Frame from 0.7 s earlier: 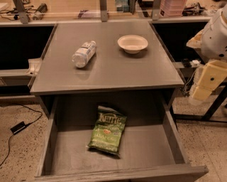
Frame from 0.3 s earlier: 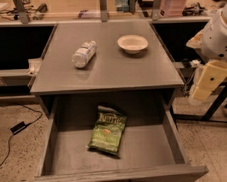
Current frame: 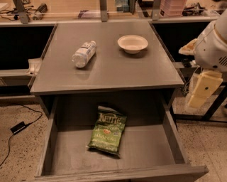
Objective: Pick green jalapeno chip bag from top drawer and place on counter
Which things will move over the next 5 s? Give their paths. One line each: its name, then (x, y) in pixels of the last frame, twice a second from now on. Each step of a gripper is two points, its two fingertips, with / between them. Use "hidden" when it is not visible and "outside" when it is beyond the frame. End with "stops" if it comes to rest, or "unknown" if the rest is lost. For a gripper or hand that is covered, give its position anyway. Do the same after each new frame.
robot gripper: (179, 52)/(188, 111) (167, 74)/(182, 134) (155, 88)/(177, 144) (142, 97)/(173, 148) (129, 107)/(168, 152) (124, 111)/(165, 150) (113, 121)/(159, 147) (105, 126)/(152, 143) (100, 124)/(145, 136) (96, 122)/(137, 130) (99, 124)/(126, 130)

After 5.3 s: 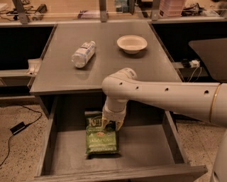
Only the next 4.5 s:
green jalapeno chip bag: (102, 133) (97, 139) (96, 143) (108, 129) (121, 115) (120, 94) (118, 76) (122, 64) (122, 50) (121, 52)
robot gripper: (103, 127)/(117, 130) (107, 133)/(111, 133) (107, 134)/(110, 134) (116, 120)/(120, 121) (126, 106)/(131, 108) (126, 84)/(131, 86) (125, 63)/(131, 64) (129, 50)/(134, 52) (130, 37)/(134, 40) (130, 38)/(134, 41)

